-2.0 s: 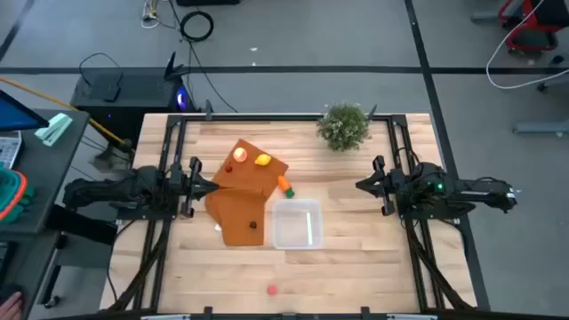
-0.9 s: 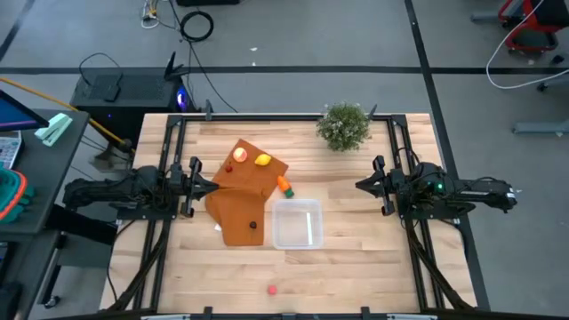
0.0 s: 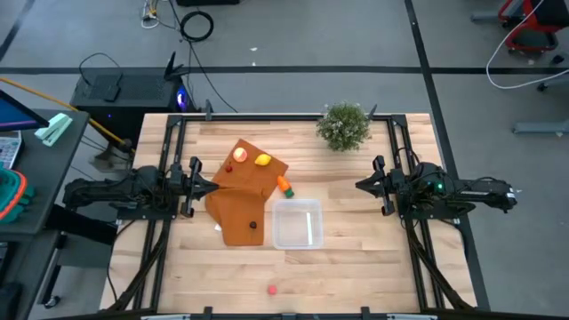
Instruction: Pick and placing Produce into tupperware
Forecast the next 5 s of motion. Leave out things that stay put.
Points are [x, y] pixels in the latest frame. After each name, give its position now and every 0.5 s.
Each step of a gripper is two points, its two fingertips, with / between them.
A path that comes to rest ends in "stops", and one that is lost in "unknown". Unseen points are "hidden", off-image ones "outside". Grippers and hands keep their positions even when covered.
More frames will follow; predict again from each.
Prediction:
robot's left gripper: [219, 186]/[219, 187] [219, 185]/[219, 187] [219, 185]/[219, 187] [219, 186]/[219, 187] [219, 185]/[219, 187] [219, 185]/[219, 187] [182, 167]/[182, 169] [150, 158]/[150, 159] [175, 128]/[175, 129] [203, 121]/[203, 122] [231, 126]/[232, 126]
robot's right gripper: [355, 185]/[355, 185] [355, 185]/[355, 185] [355, 185]/[355, 185] [355, 185]/[355, 185] [355, 185]/[355, 185] [356, 184]/[356, 184] [377, 171]/[377, 171] [399, 147]/[399, 147] [395, 109]/[395, 109] [344, 94]/[344, 94] [312, 103]/[312, 103]

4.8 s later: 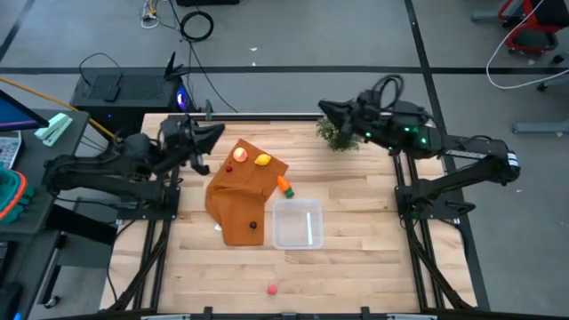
robot's left gripper: [225, 124]/[225, 125] [232, 129]/[232, 130] [238, 128]/[238, 129] [244, 138]/[245, 139] [241, 155]/[244, 158] [223, 154]/[232, 162] [217, 160]/[229, 170] [219, 164]/[229, 174] [224, 162]/[233, 173] stops
robot's right gripper: [319, 103]/[319, 103] [312, 107]/[312, 107] [308, 128]/[308, 128] [312, 133]/[312, 133] stops

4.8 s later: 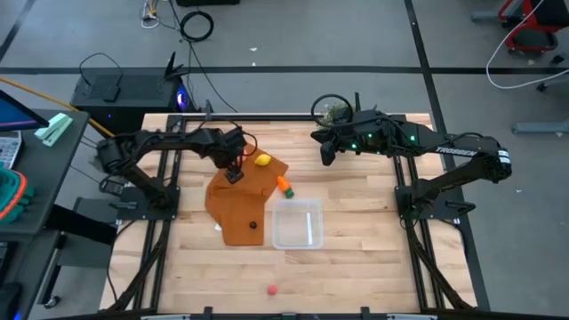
robot's left gripper: [228, 162]/[236, 174] [227, 162]/[236, 173] [227, 164]/[235, 174] [228, 164]/[234, 173] [228, 165]/[232, 171] [227, 165]/[231, 170] [249, 159]/[252, 164] [269, 164]/[272, 170] [286, 176]/[289, 182] [300, 195]/[300, 202] [289, 205]/[290, 212]
robot's right gripper: [312, 134]/[312, 134] [312, 134]/[312, 134] [312, 134]/[312, 134] [312, 134]/[312, 134] [312, 134]/[312, 134] [312, 134]/[312, 134] [313, 132]/[313, 131] [332, 109]/[332, 109] [343, 98]/[343, 98] [344, 98]/[344, 98] [349, 101]/[349, 100]

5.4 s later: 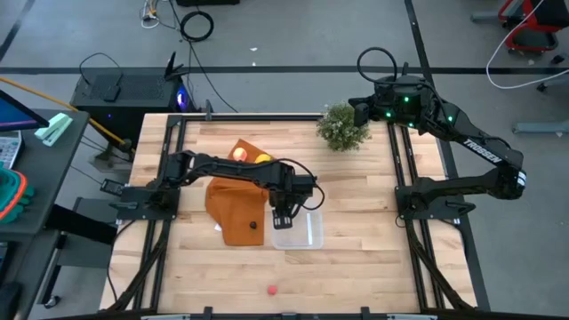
robot's left gripper: [283, 209]/[284, 216] [287, 209]/[288, 216] [286, 213]/[286, 220] [287, 212]/[287, 220] [288, 212]/[288, 220] [281, 205]/[280, 211] [269, 203]/[269, 209] [280, 201]/[281, 205] [281, 200]/[282, 201] [245, 205]/[245, 206] [239, 220]/[239, 222]
robot's right gripper: [349, 100]/[349, 100] [349, 100]/[349, 100] [349, 100]/[349, 100] [349, 100]/[349, 100] [349, 100]/[349, 100] [349, 100]/[349, 100] [350, 104]/[350, 104] [351, 107]/[351, 107] [351, 108]/[351, 108] [350, 112]/[350, 112] [347, 120]/[347, 120]

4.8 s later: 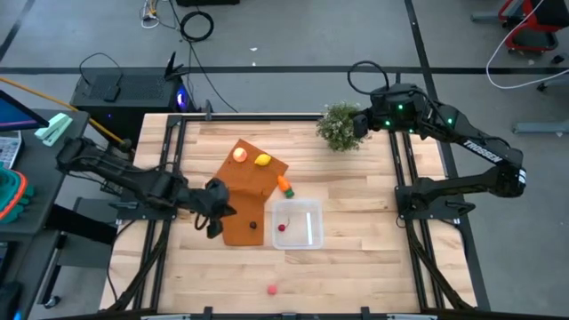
robot's left gripper: [237, 213]/[237, 213] [250, 218]/[250, 221] [260, 216]/[260, 222] [253, 216]/[258, 226] [250, 218]/[257, 230] [254, 219]/[260, 230] [252, 224]/[258, 235] stops

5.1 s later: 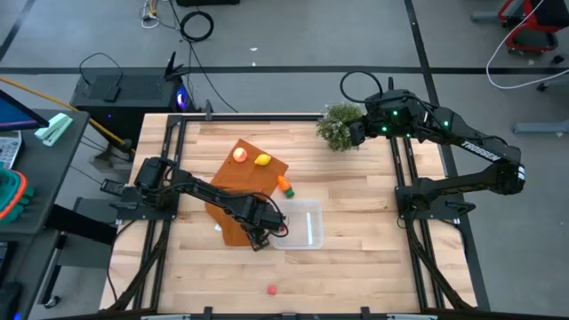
robot's left gripper: [254, 225]/[257, 232] [257, 221]/[259, 229] [268, 208]/[271, 216] [276, 206]/[277, 214] [288, 208]/[289, 216] [287, 211]/[288, 219] [291, 211]/[292, 219] [288, 212]/[288, 220] [286, 212]/[286, 220] [285, 212]/[285, 221] [287, 207]/[287, 217]

